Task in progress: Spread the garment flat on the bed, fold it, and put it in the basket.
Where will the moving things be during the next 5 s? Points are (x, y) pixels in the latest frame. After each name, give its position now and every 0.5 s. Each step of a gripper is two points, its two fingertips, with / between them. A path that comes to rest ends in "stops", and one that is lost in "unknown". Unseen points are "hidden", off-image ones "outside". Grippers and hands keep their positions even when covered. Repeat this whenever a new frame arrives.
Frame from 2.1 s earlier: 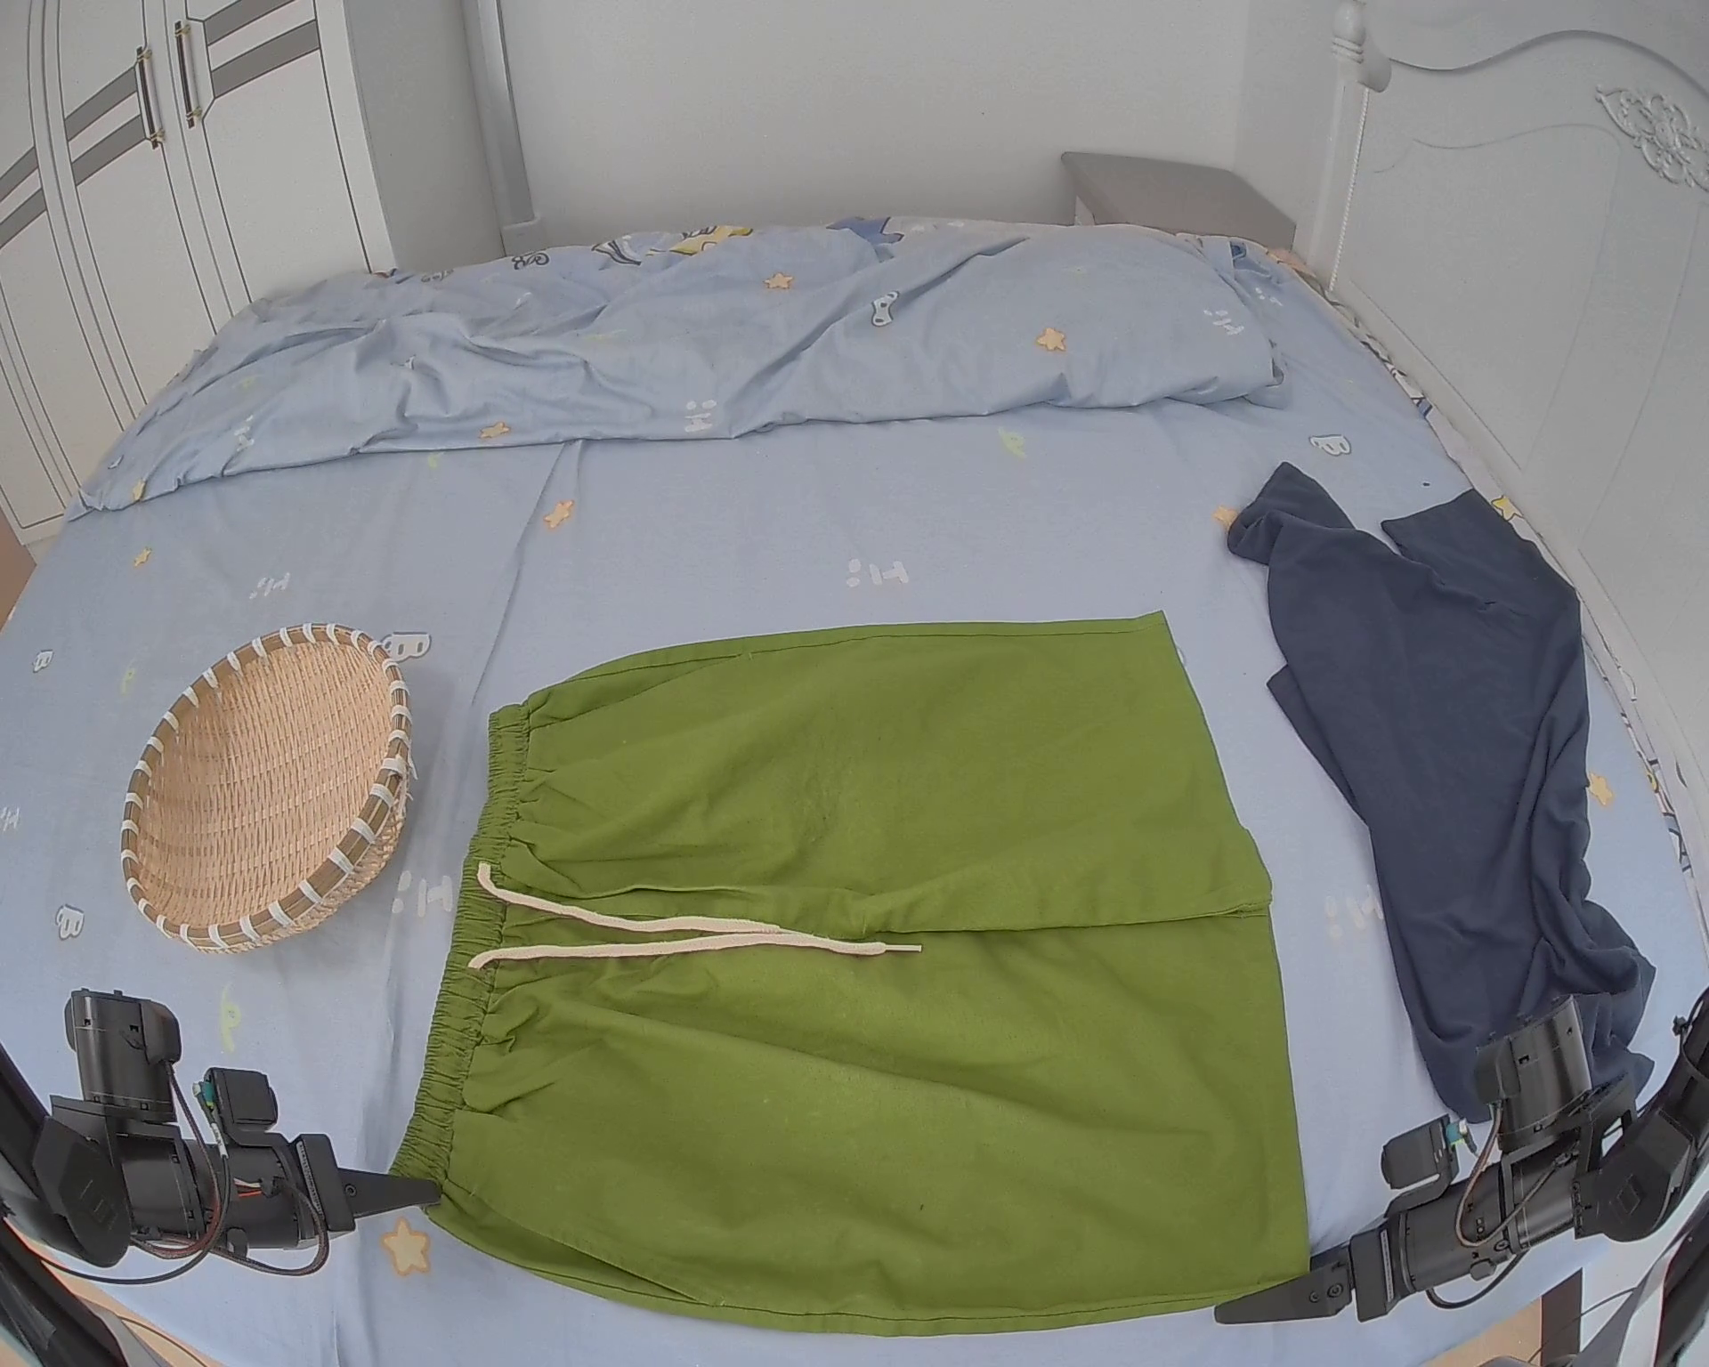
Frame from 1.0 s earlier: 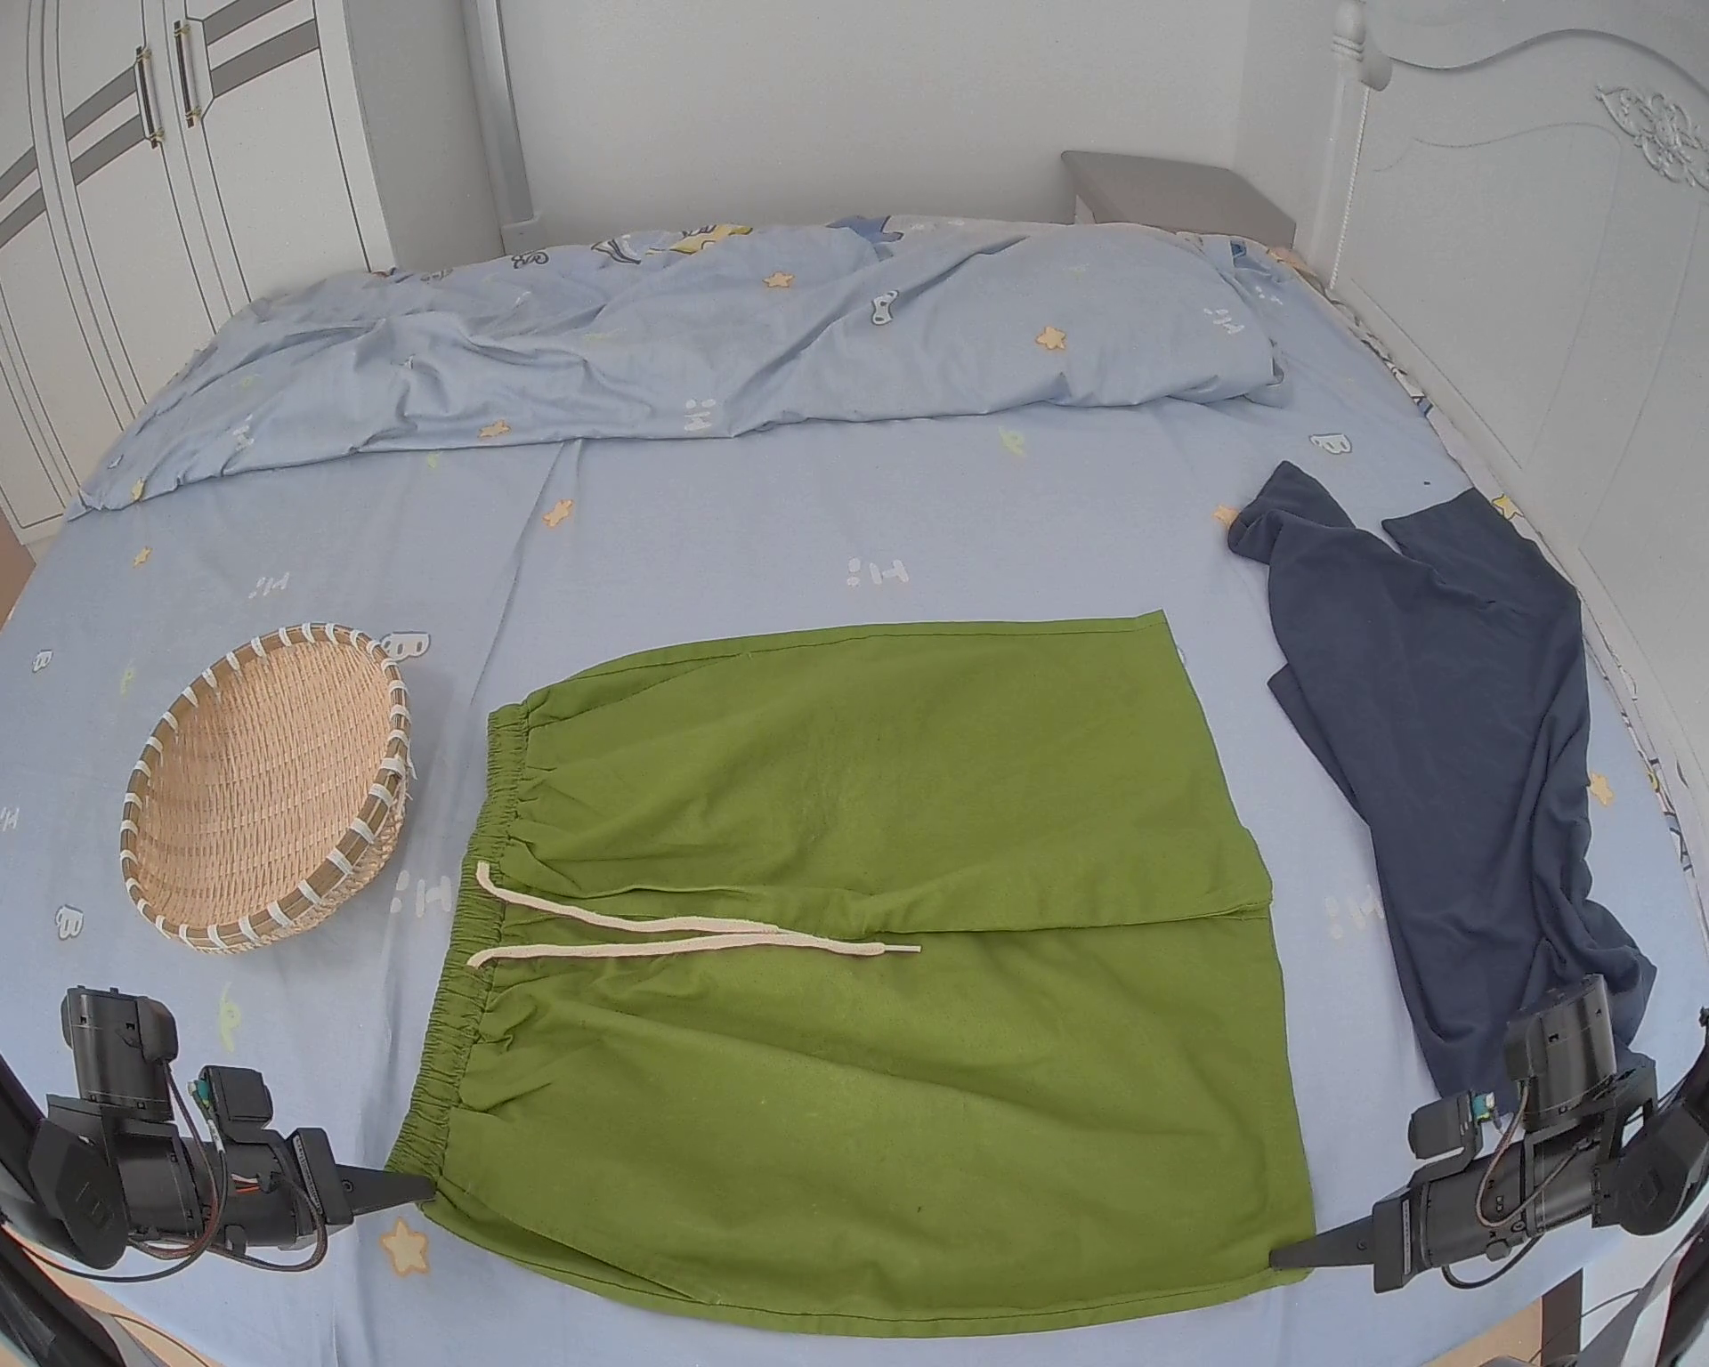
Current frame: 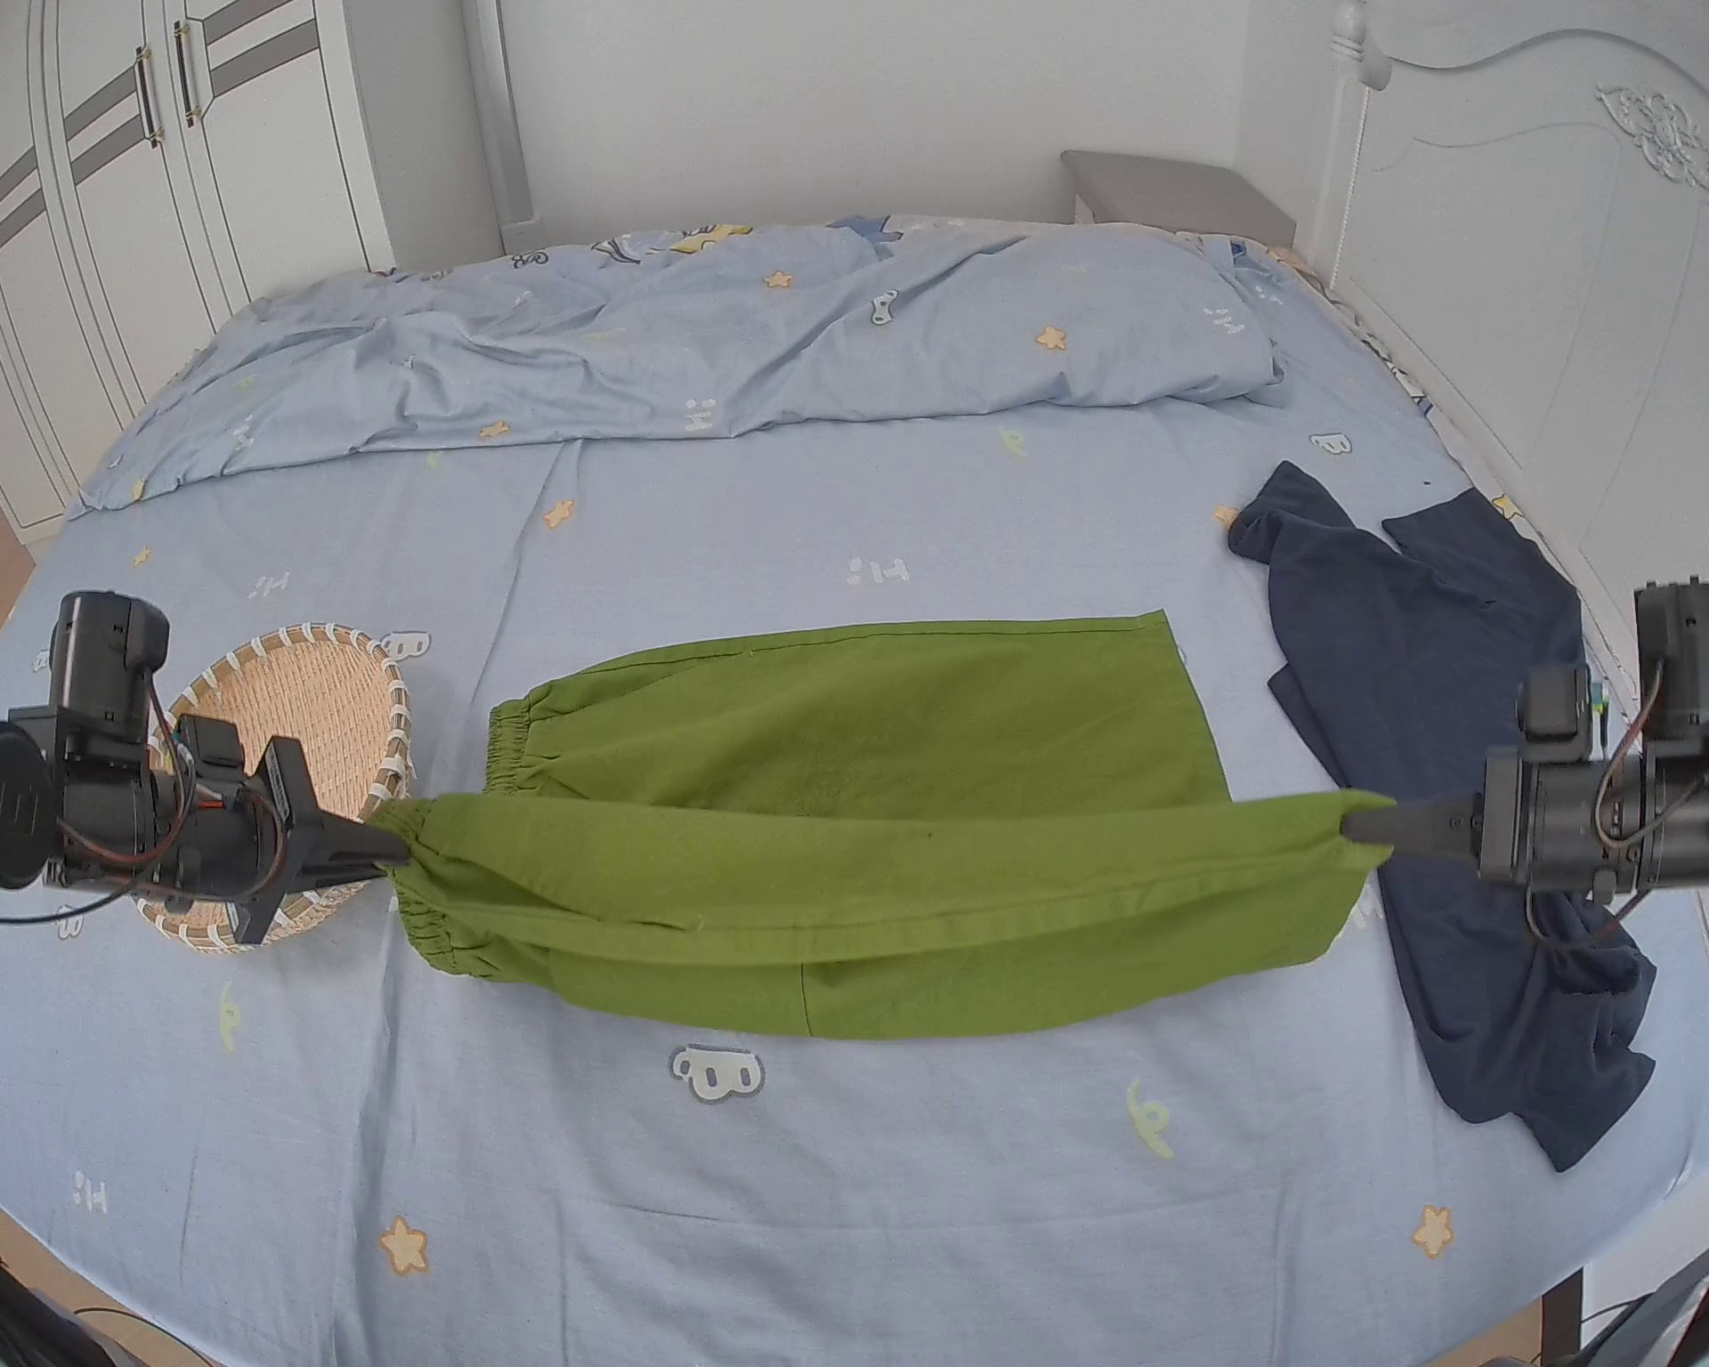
green shorts: (868, 841) (879, 785) (884, 747) (875, 743) (869, 750) (863, 759) stops
woven wicker basket: (267, 785) (267, 785) (267, 785) (267, 785) (267, 785) (266, 785) (264, 788) (262, 786) (248, 780) (240, 773) (236, 765)
robot's left gripper: (388, 850)/(395, 840) (431, 697)/(438, 686) (466, 639)/(473, 628) (452, 657)/(459, 646) (464, 672)/(471, 662) (469, 673)/(480, 657) (463, 661)/(523, 561) (462, 693)/(528, 602) (459, 773)/(536, 707) (478, 790)/(555, 734) (467, 792)/(550, 746)
robot's right gripper: (1338, 828)/(1342, 830) (1282, 628)/(1286, 631) (1260, 545)/(1264, 548) (1224, 545)/(1229, 548) (1199, 563)/(1203, 566) (1170, 581)/(1197, 597) (1139, 615)/(1206, 654) (1175, 658)/(1242, 697) (1221, 692)/(1284, 733) (1228, 690)/(1289, 729) (1218, 702)/(1280, 740)

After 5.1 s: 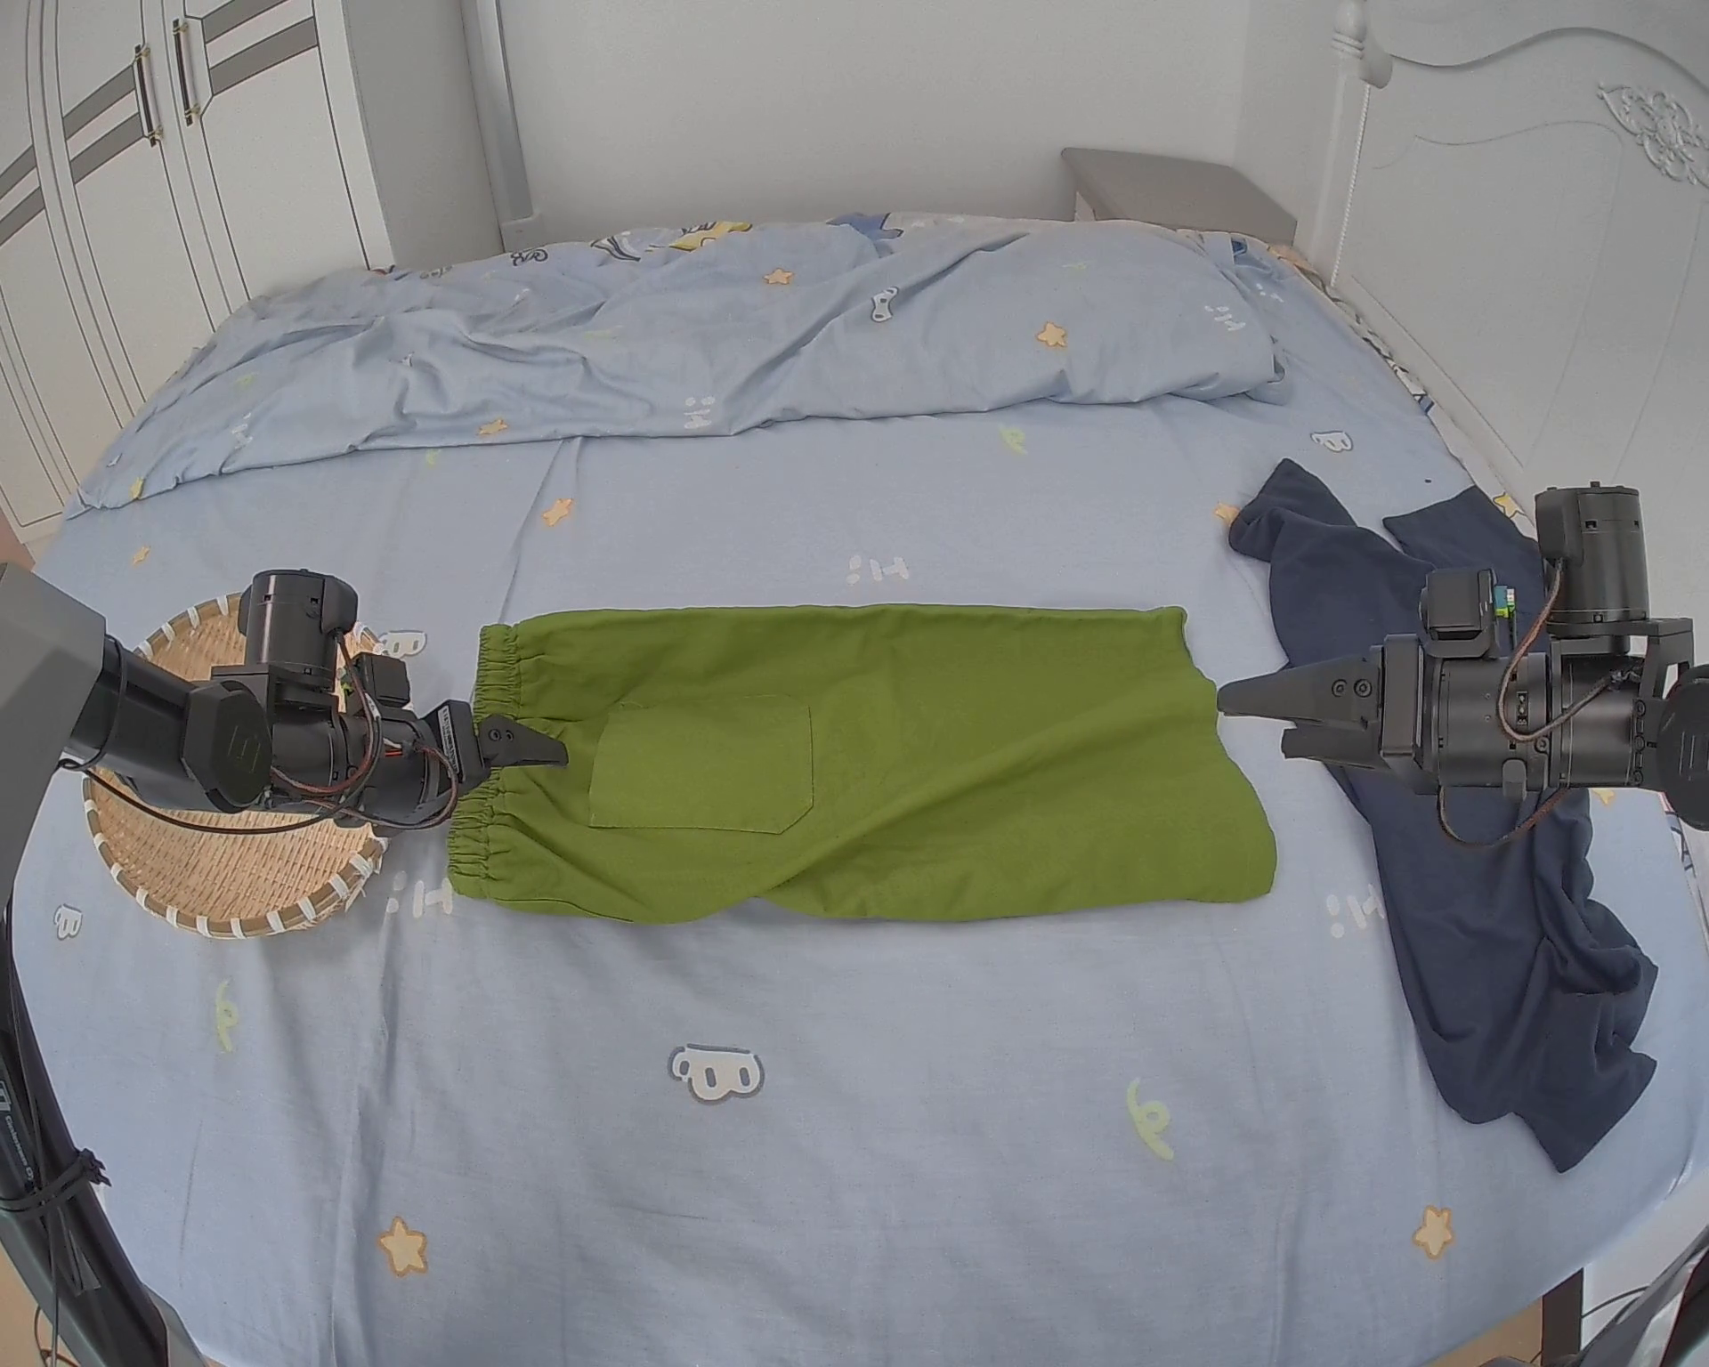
green shorts: (854, 761) (854, 761) (855, 758) (849, 758) (846, 758) (846, 758) (846, 758) (846, 758) (853, 770) (859, 838) (858, 977)
robot's left gripper: (470, 795)/(554, 749) (490, 803)/(570, 753) (512, 781)/(569, 731) (521, 758)/(531, 749) (518, 757)/(528, 747) (519, 758)/(529, 749) (524, 756)/(534, 746) (522, 753)/(532, 744) (522, 774)/(531, 764) (495, 839)/(507, 828) (446, 1047)/(458, 1038)
robot's right gripper: (1215, 704)/(1277, 742) (1212, 701)/(1274, 739) (1199, 703)/(1262, 739) (1217, 675)/(1280, 720) (1201, 732)/(1255, 775) (1182, 765)/(1234, 808) (1157, 790)/(1200, 835) (1183, 811)/(1188, 819) (1201, 805)/(1203, 810) (1250, 788)/(1252, 795) (1276, 1044)/(1278, 1048)

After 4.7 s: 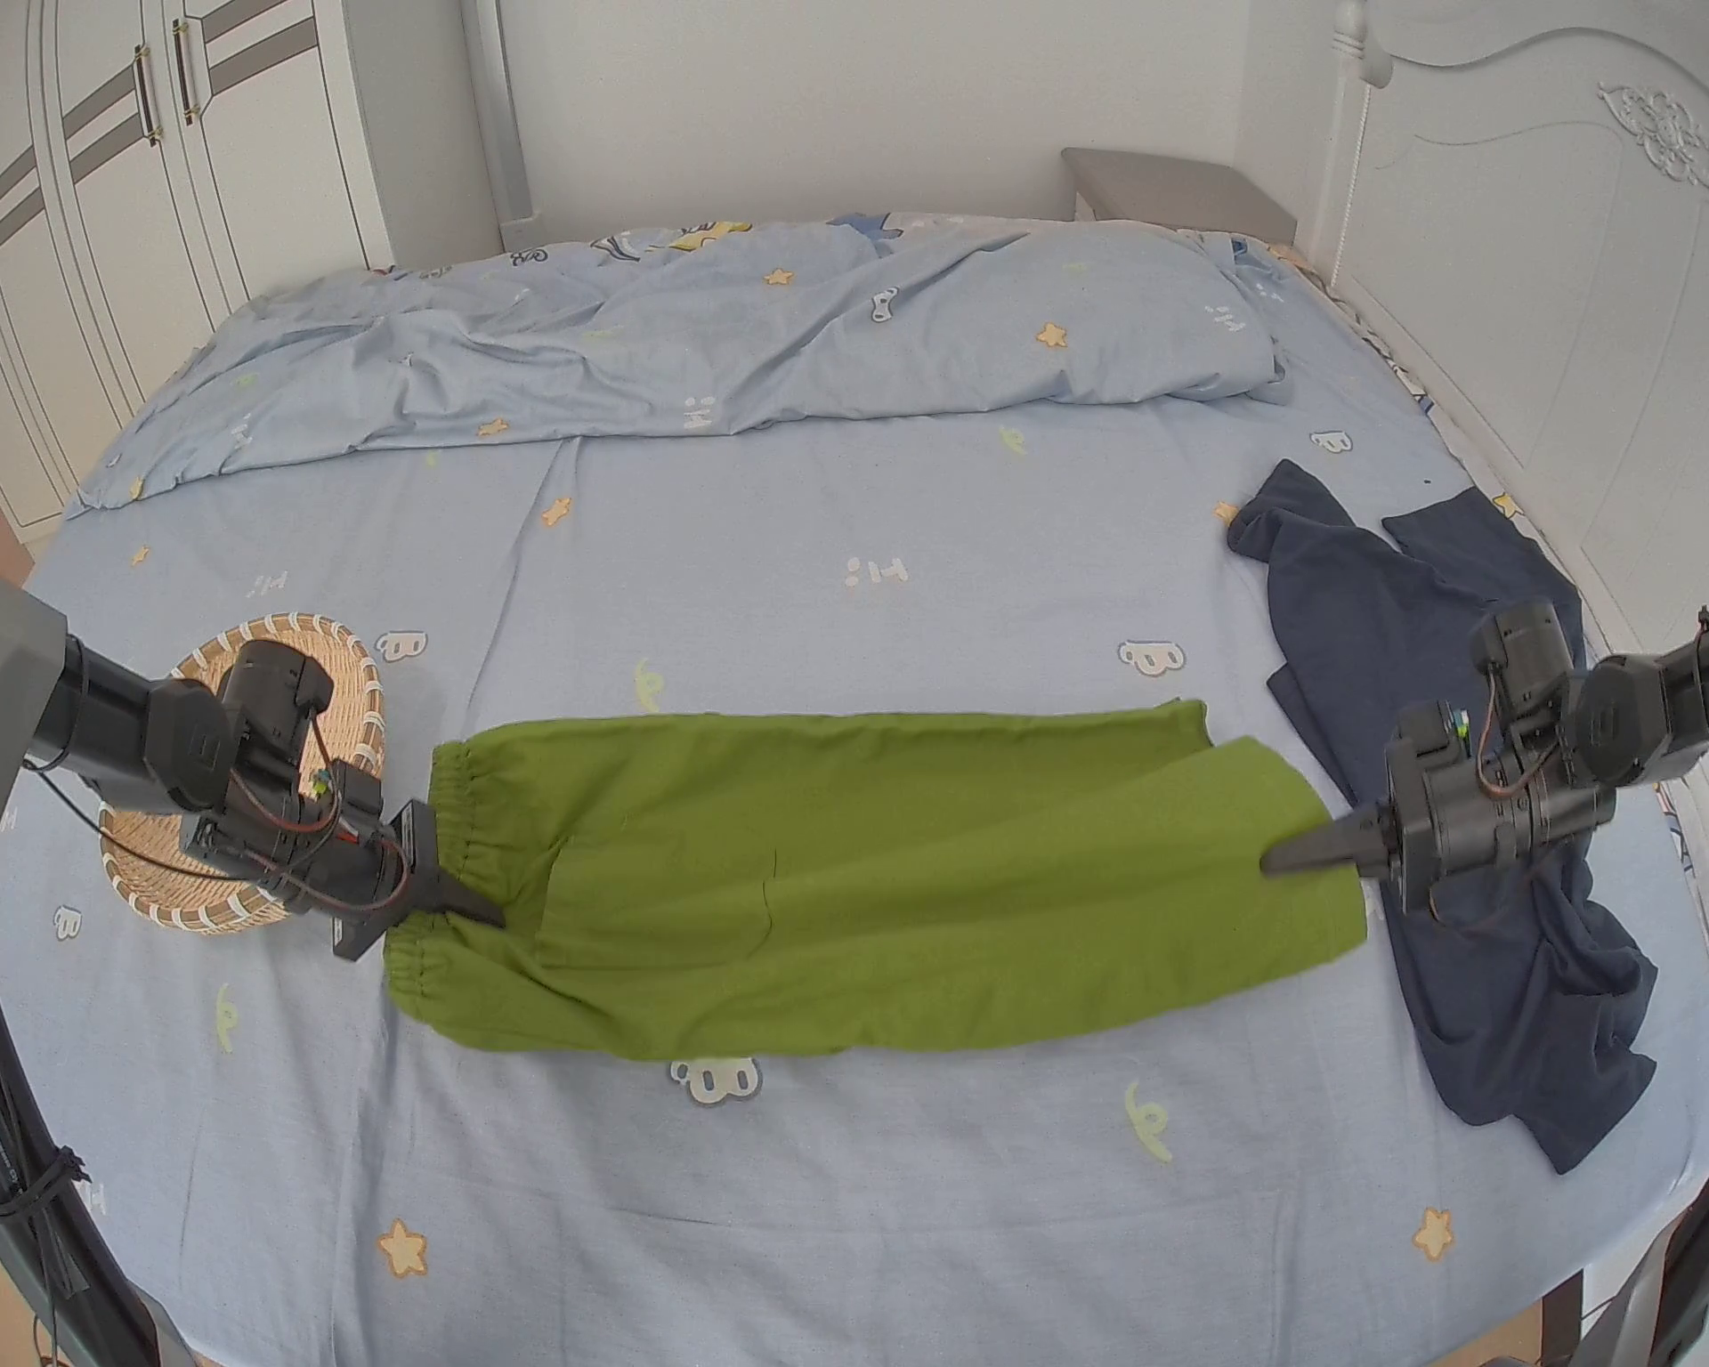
green shorts: (860, 878) (856, 1042) (834, 1116) (780, 1113) (689, 1092) (687, 1082) (741, 1081) (832, 1092) (877, 1100) (905, 1109) (922, 1124)
robot's left gripper: (476, 926)/(488, 917) (431, 1097)/(443, 1090) (426, 1130)/(438, 1125) (354, 1095)/(368, 1090) (248, 988)/(262, 981) (308, 961)/(323, 955) (454, 955)/(474, 957) (711, 1013)/(740, 1015) (895, 1066)/(928, 1064) (948, 1052)/(980, 1047) (998, 1075)/(1058, 1067)
robot's right gripper: (1264, 867)/(1266, 873) (1280, 1124)/(1283, 1127) (1266, 1168)/(1286, 1189) (1321, 1031)/(1337, 1072) (1356, 879)/(1358, 929) (1364, 847)/(1364, 897) (1375, 834)/(1375, 883) (1389, 814)/(1390, 863) stops

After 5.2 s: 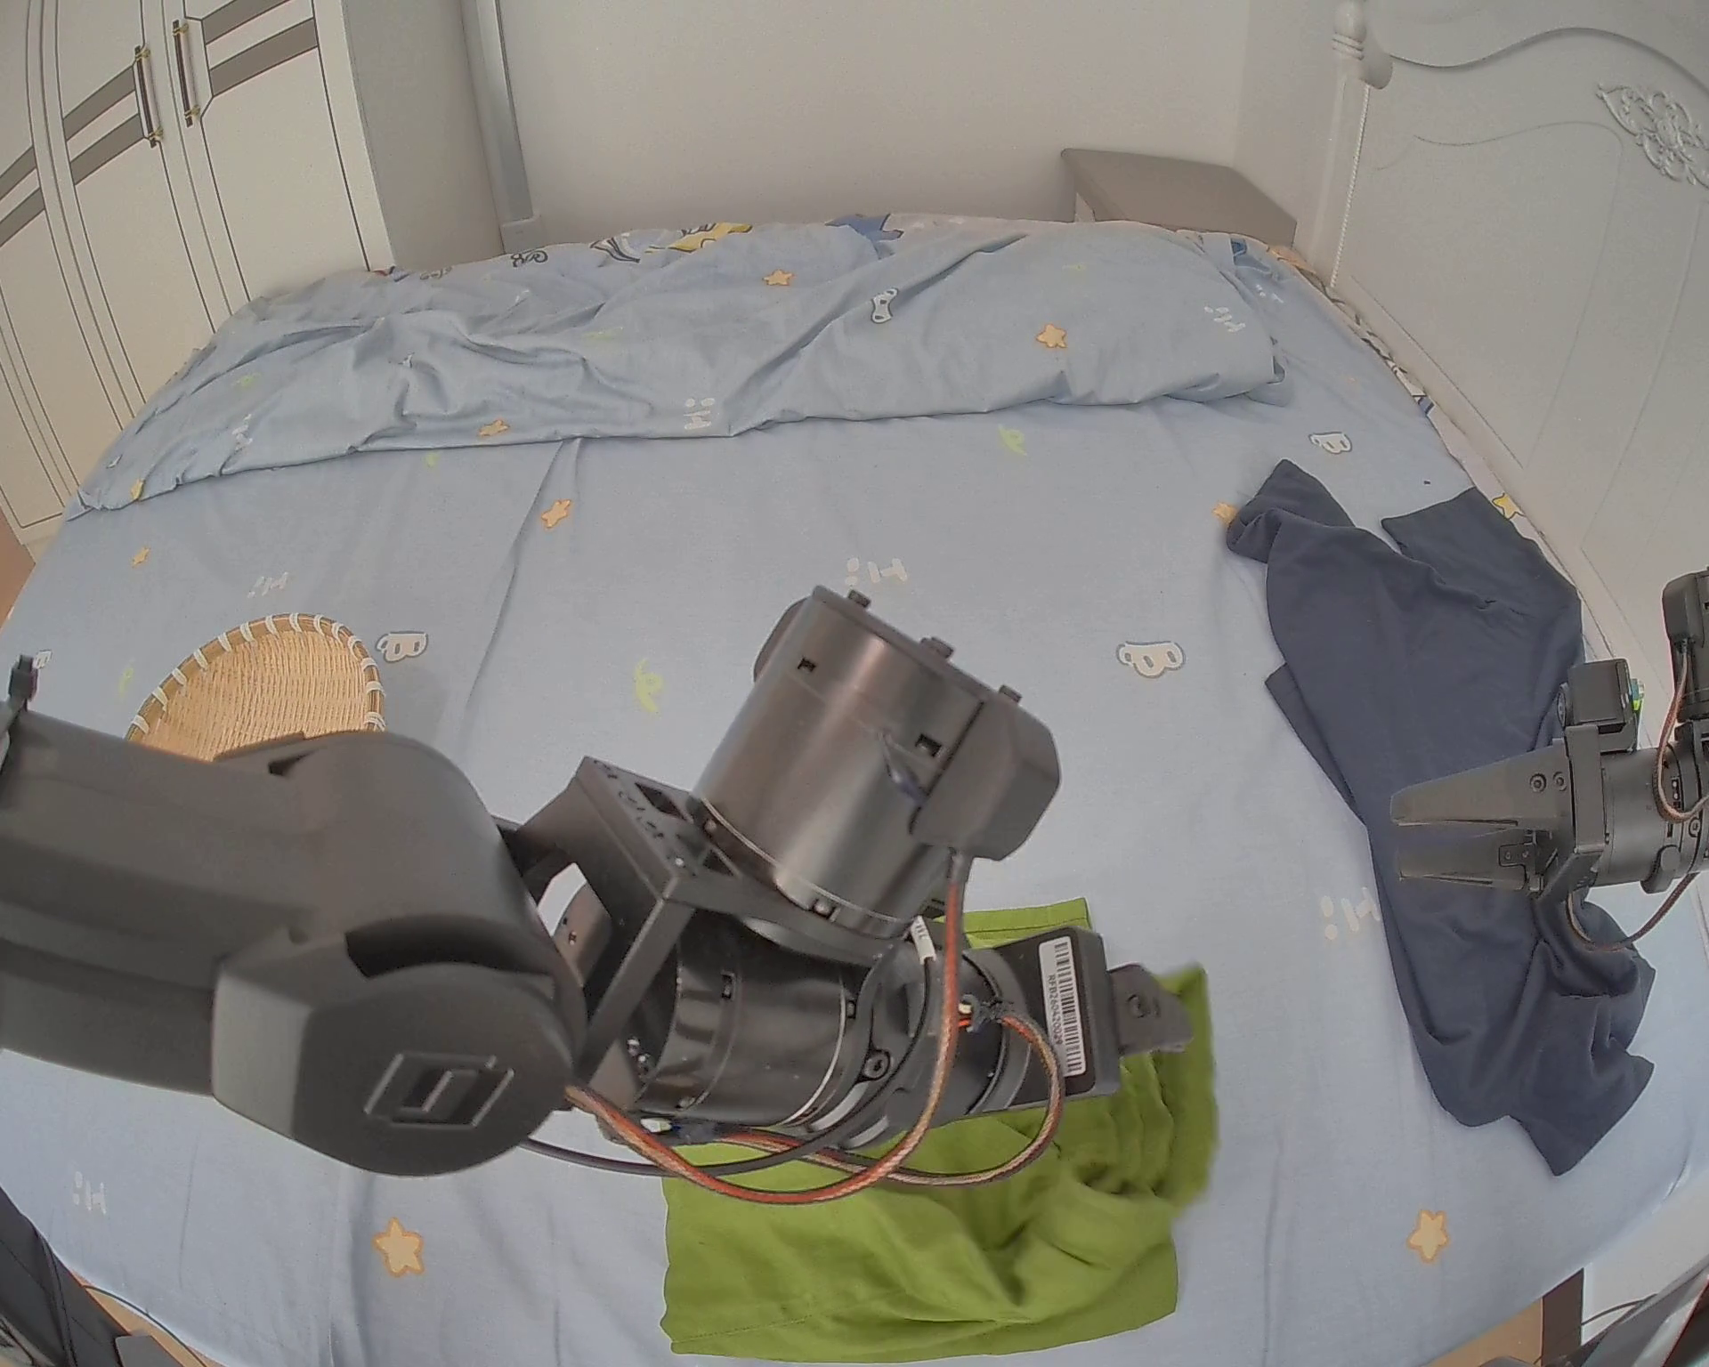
green shorts: (929, 1129) (935, 1132) (935, 1132) (935, 1132) (930, 1131) (920, 1127) (909, 1123) (857, 1093) (744, 1023) (712, 996) (725, 1010)
woven wicker basket: (243, 772) (243, 772) (243, 772) (243, 772) (243, 772) (243, 772) (243, 772) (245, 771) (250, 769) (315, 773) (417, 779)
robot's left gripper: (981, 1058)/(1172, 1016) (913, 1044)/(1099, 981) (663, 1088)/(739, 1056) (656, 1128)/(722, 1099) (723, 1142)/(793, 1114) (796, 1151)/(884, 1124) (822, 1147)/(835, 1142) (746, 1097)/(758, 1089) (617, 986)/(628, 978) (609, 957)/(620, 949) (624, 988)/(636, 982)

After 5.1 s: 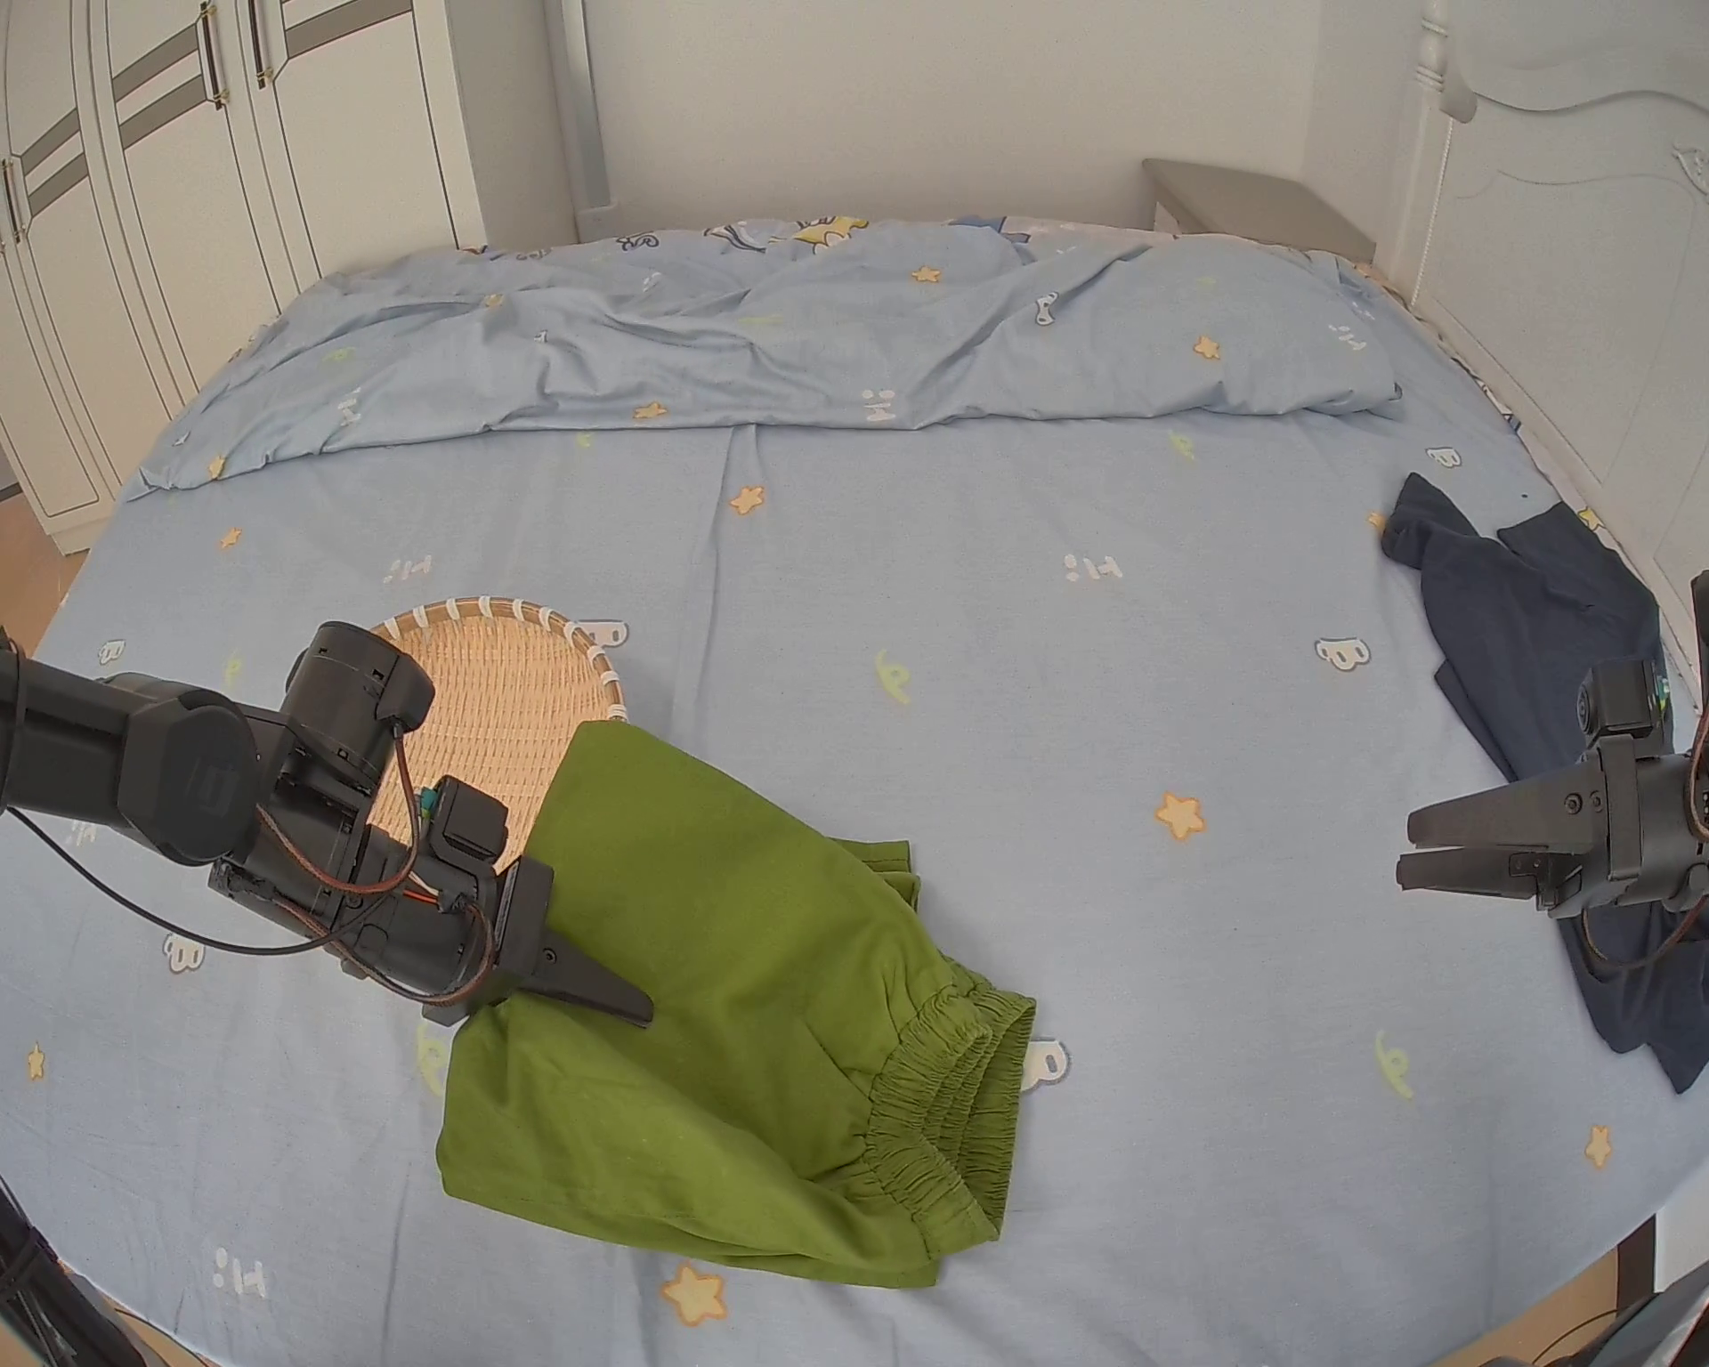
green shorts: (729, 1015) (698, 954) (638, 797) (571, 598) (508, 585) (482, 659) (463, 726) (459, 744) stops
robot's left gripper: (630, 1002)/(642, 997) (633, 951)/(646, 954) (578, 788)/(590, 792) (489, 541)/(501, 544) (426, 506)/(437, 501) (409, 652)/(419, 644) (362, 689)/(371, 681) (290, 730)/(374, 670) (168, 640)/(266, 577) (49, 782)/(128, 715) (50, 1175)/(114, 1186)
robot's right gripper: (1407, 833)/(1394, 872) (1407, 831)/(1395, 869) (1405, 830)/(1394, 869) (1396, 836)/(1388, 875) (1376, 854)/(1373, 894) (1365, 868)/(1362, 907) (1360, 877)/(1357, 915) (1360, 877)/(1357, 914) (1468, 892)/(1439, 873) (1608, 1151)/(1592, 1021) outside/(1553, 1273)

